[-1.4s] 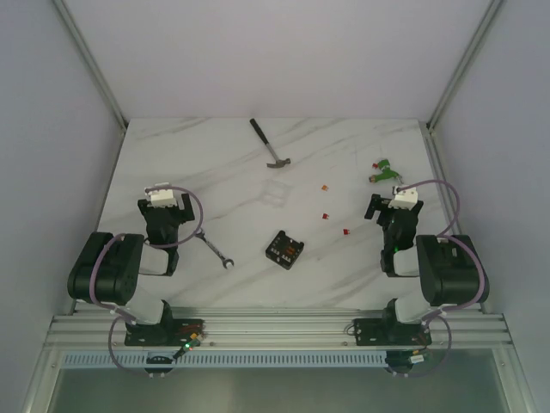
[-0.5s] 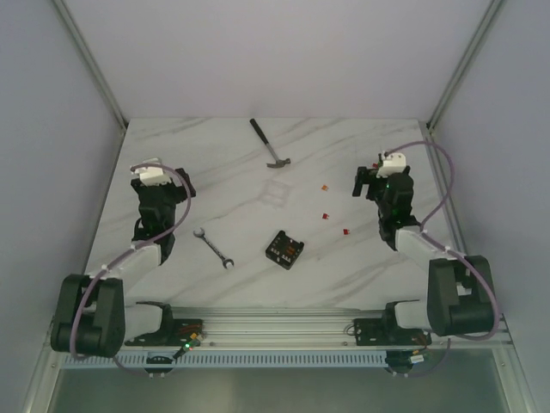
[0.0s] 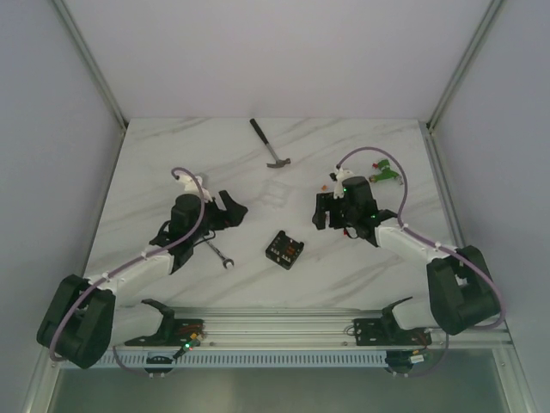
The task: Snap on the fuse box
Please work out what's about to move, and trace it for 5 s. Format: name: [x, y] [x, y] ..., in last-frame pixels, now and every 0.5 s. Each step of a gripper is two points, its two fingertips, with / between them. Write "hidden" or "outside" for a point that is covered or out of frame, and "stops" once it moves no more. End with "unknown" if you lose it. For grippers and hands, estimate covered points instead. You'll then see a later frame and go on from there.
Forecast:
robot's left gripper: [225, 211]/[246, 208] [255, 246]/[265, 246] [263, 261]/[270, 261] [257, 245]/[265, 244] [233, 226]/[254, 223] [226, 217]/[251, 214] [229, 222]/[253, 218] [231, 222]/[254, 219] stops
robot's right gripper: [314, 219]/[334, 216] [299, 238]/[310, 235] [294, 244]/[302, 242] [289, 250]/[297, 247] [308, 210]/[321, 206] [318, 188]/[330, 183] [314, 186]/[325, 181] [315, 192]/[325, 188] [318, 195]/[327, 191] stops

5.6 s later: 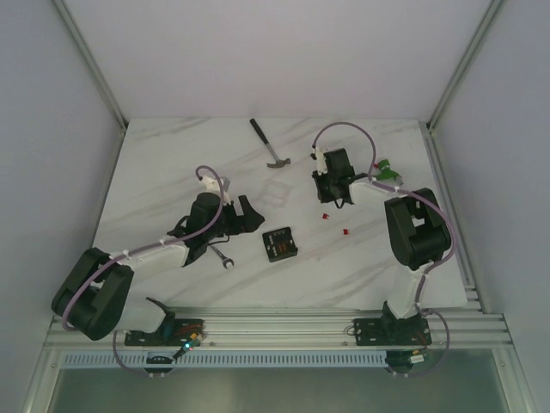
robot's left gripper: [241, 220]/[263, 218] [241, 216]/[263, 214] [240, 215]/[262, 213] [241, 215]/[262, 214] [241, 216]/[263, 215] [241, 217]/[263, 216] [242, 218]/[264, 217] [242, 218]/[264, 217] [245, 217]/[266, 217] [256, 209]/[276, 210] [272, 199]/[284, 200]
robot's right gripper: [319, 196]/[322, 195] [316, 197]/[326, 193] [317, 196]/[329, 193] [315, 195]/[326, 192] [314, 196]/[323, 193] [315, 196]/[323, 193] [317, 196]/[324, 194] [317, 195]/[323, 193] [317, 195]/[321, 194] [303, 184]/[308, 183] [289, 180]/[293, 180]

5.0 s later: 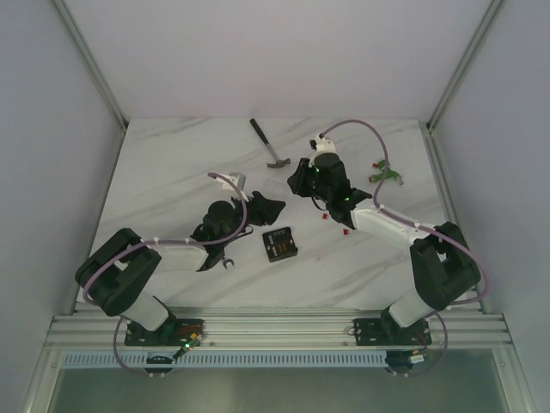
orange blade fuse: hidden hidden hidden hidden [275, 160] [280, 176] [284, 192] [284, 197] hidden hidden hidden
robot's left gripper: [270, 200]/[284, 202] [279, 192]/[286, 193] [282, 192]/[284, 192] [284, 191]/[284, 191] [273, 161]/[273, 161] [278, 178]/[278, 178] [283, 196]/[283, 196] [284, 199]/[284, 199] [284, 201]/[284, 201] [284, 201]/[284, 201] [269, 201]/[276, 207]
robot's right gripper: [289, 180]/[295, 180] [283, 181]/[287, 181] [280, 186]/[285, 186] [280, 185]/[290, 185] [285, 165]/[297, 160] [284, 180]/[290, 173] [285, 189]/[288, 182] [284, 196]/[285, 192] [284, 199]/[284, 197] [284, 200]/[284, 199] [280, 206]/[281, 205]

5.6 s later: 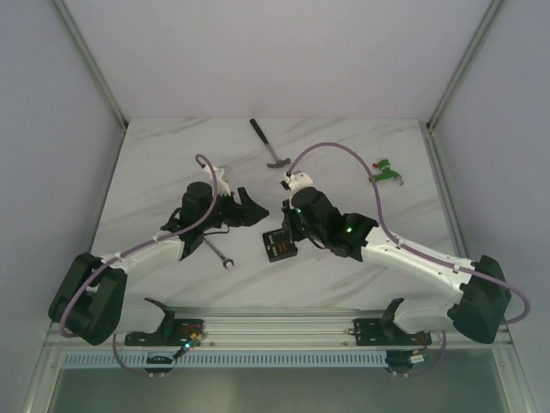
robot's left gripper: [252, 211]/[268, 212] [253, 223]/[268, 221] [254, 239]/[265, 237] [261, 244]/[269, 242] stops
robot's right gripper: [284, 225]/[285, 224] [289, 238]/[291, 238] [289, 242]/[290, 242] stops

